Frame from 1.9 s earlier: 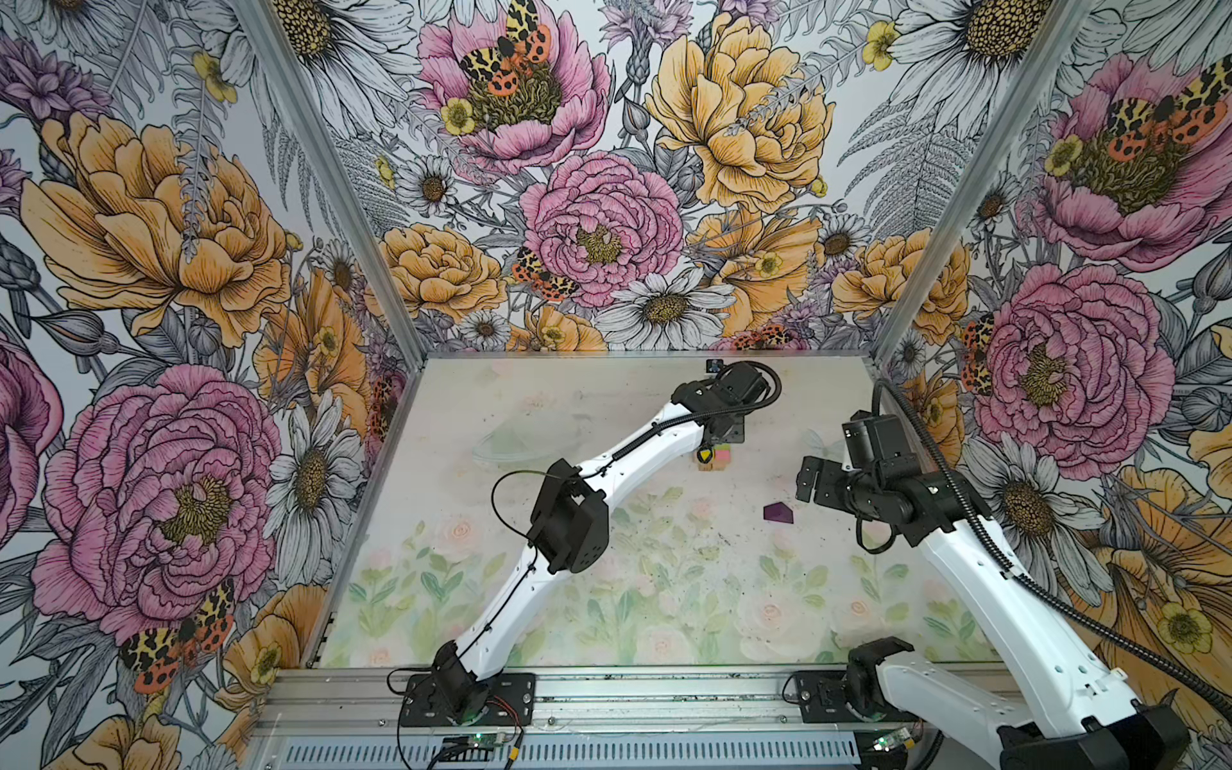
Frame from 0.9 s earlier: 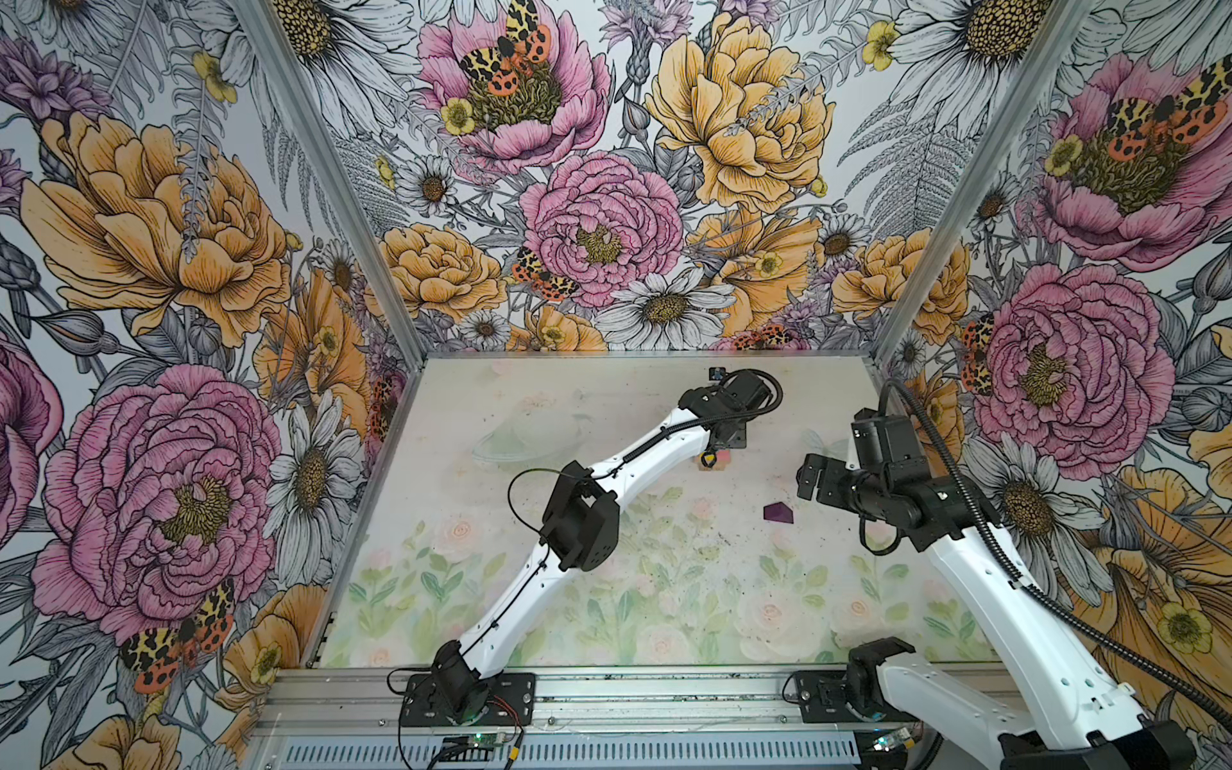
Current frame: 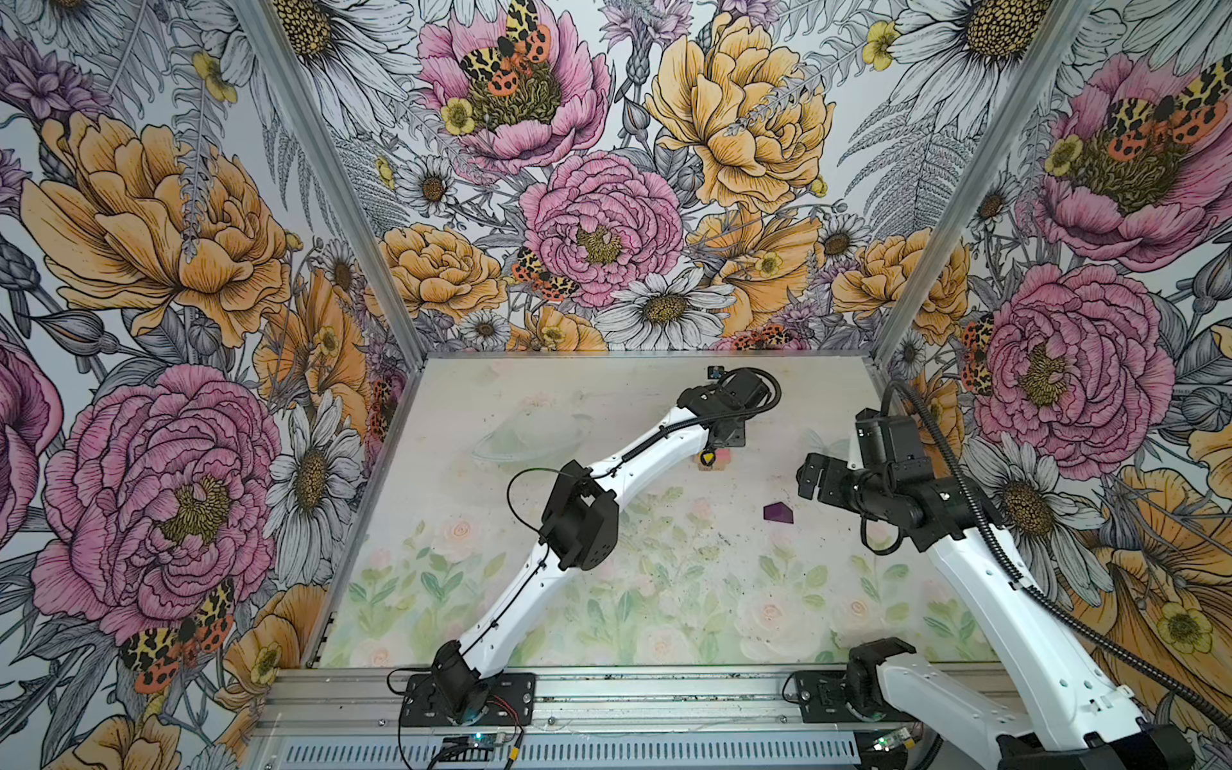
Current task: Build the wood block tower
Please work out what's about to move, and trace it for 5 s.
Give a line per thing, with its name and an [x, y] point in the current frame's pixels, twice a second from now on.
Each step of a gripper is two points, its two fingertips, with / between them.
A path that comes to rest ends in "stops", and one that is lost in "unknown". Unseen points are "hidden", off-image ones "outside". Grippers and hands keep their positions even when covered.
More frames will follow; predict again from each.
robot's left gripper: [702, 430]/[732, 430] [702, 430]/[731, 430] [699, 432]/[729, 432] [699, 432]/[729, 432] [701, 431]/[731, 431] [700, 431]/[732, 431] [699, 431]/[734, 432] [709, 412]/[746, 413] [701, 402]/[747, 409] [600, 479]/[651, 485] [563, 515]/[616, 518]
robot's right gripper: [800, 474]/[854, 489] [799, 474]/[853, 490] [797, 475]/[851, 491] [798, 475]/[851, 490] [797, 472]/[850, 488] [797, 472]/[849, 488] [796, 474]/[847, 490] [796, 474]/[847, 490] [789, 474]/[837, 491] [781, 472]/[825, 488] [795, 495]/[819, 505]

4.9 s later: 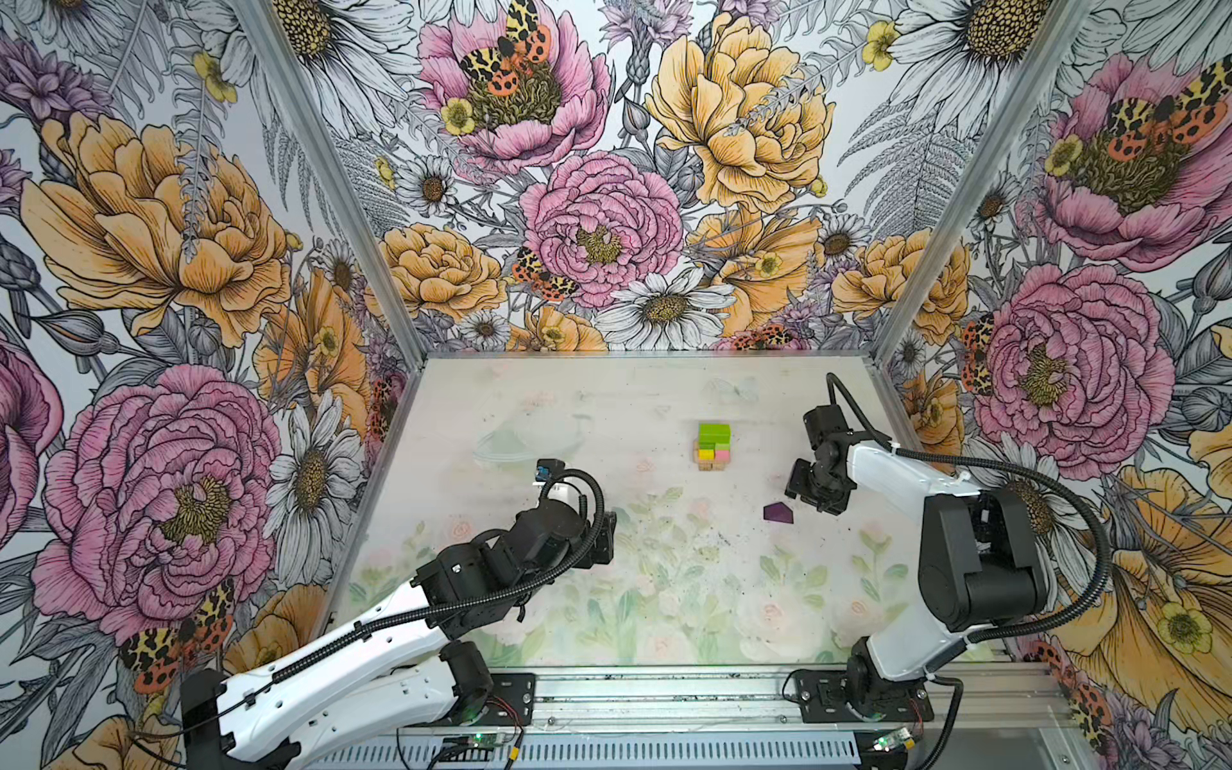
purple wedge block: [778, 512] [778, 512] [775, 517] [770, 531] [767, 537] [766, 537] [766, 537] [764, 537] [762, 537] [762, 537] [758, 520]
robot's right gripper: [792, 494]/[818, 505] [790, 503]/[812, 513] [779, 507]/[800, 516] [770, 515]/[801, 529] [759, 524]/[794, 542] [765, 529]/[797, 551] [755, 519]/[783, 539] [756, 524]/[778, 538] [758, 528]/[775, 538] [759, 530]/[773, 538] [755, 521]/[769, 528]

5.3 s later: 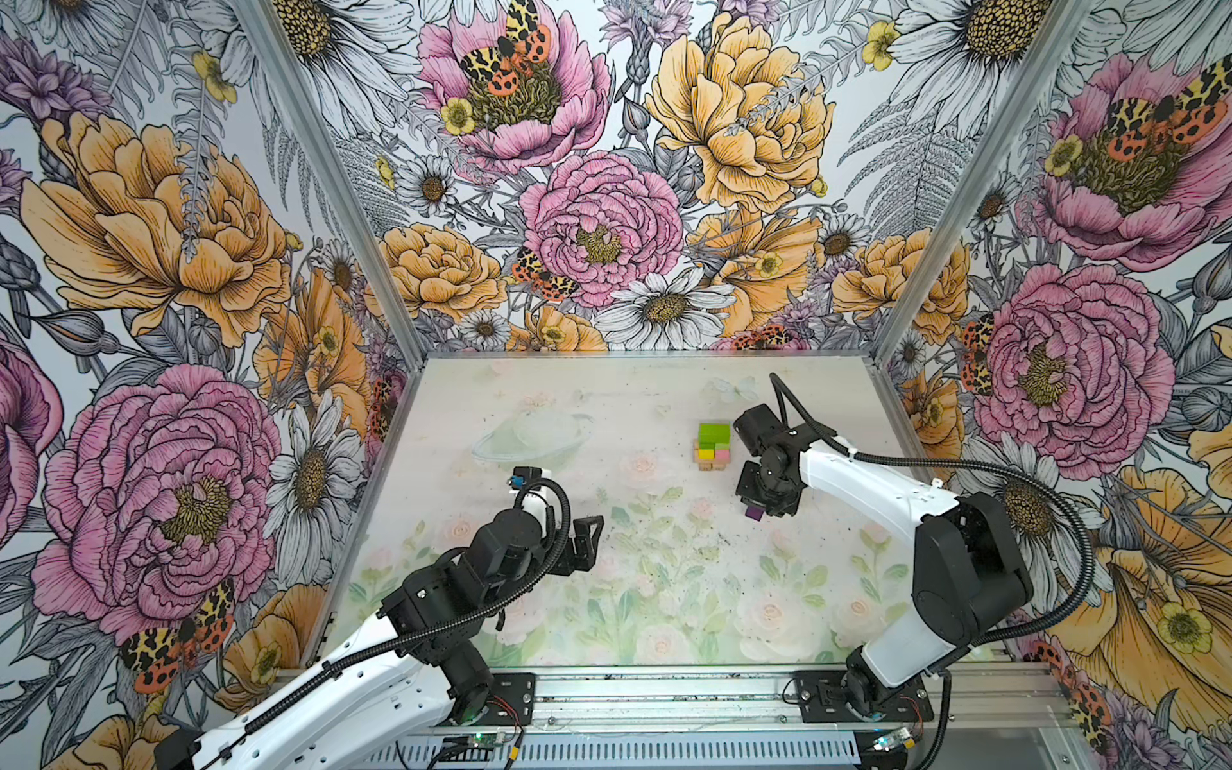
purple wedge block: [755, 508] [734, 453] [723, 428] stops
robot's left gripper: [551, 517]/[601, 521] [560, 508]/[612, 513] [569, 503]/[621, 507] [576, 495]/[627, 498] [580, 495]/[631, 499] [580, 495]/[631, 498] [580, 495]/[631, 499] [581, 494]/[632, 498] [581, 494]/[632, 497] [580, 493]/[631, 496] [568, 484]/[620, 485]
robot's right gripper: [751, 502]/[765, 508] [728, 438]/[743, 442] [712, 419]/[727, 420] [722, 417]/[736, 417] [714, 423]/[728, 423] [711, 427]/[725, 427] [711, 427]/[725, 427] [712, 425]/[726, 426] [712, 424]/[727, 425] [706, 424]/[733, 425] [706, 406]/[744, 408]

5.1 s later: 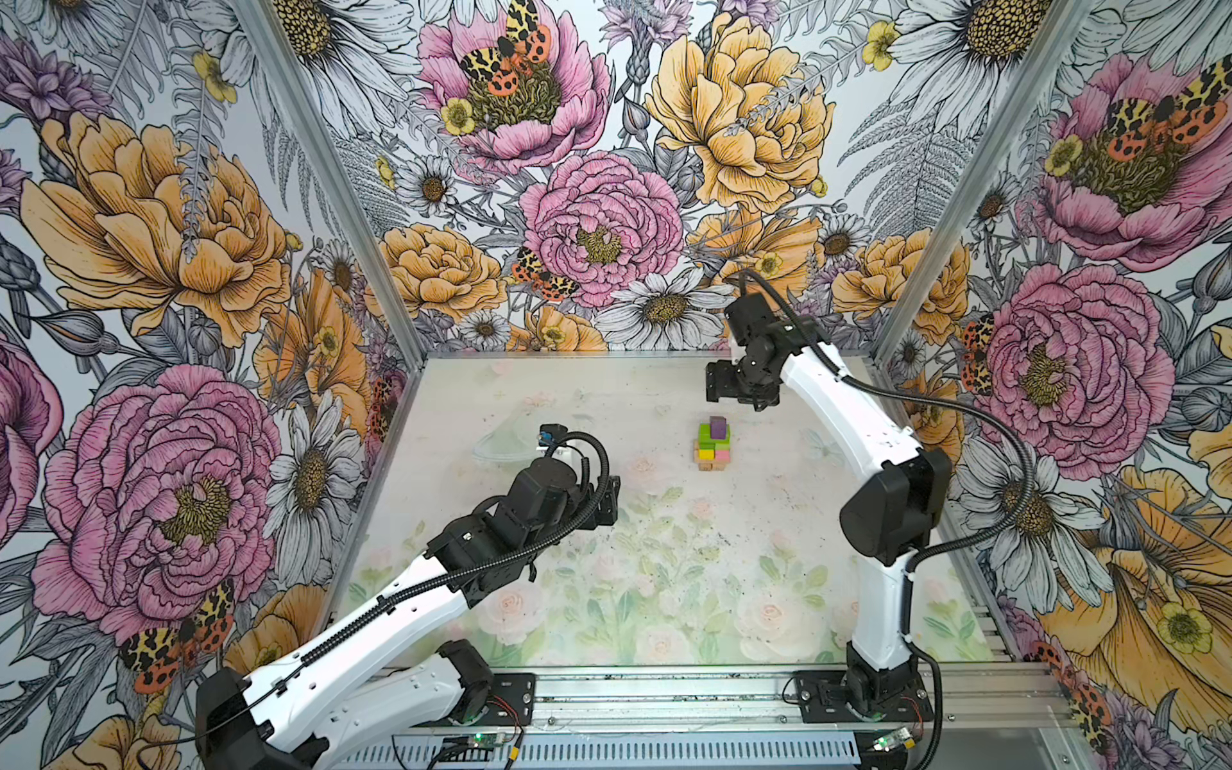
robot's left gripper: [565, 480]/[618, 481] [524, 474]/[581, 469] [480, 472]/[537, 463] [440, 476]/[494, 462] [437, 477]/[491, 462] [458, 455]/[508, 447] [461, 445]/[509, 440] stops
robot's right gripper: [711, 395]/[751, 398] [823, 449]/[871, 466] [837, 485]/[890, 506] [853, 479]/[904, 506] [851, 475]/[899, 501] [853, 455]/[901, 480] [838, 439]/[886, 458] [811, 454]/[860, 462] [804, 443]/[853, 449] stops

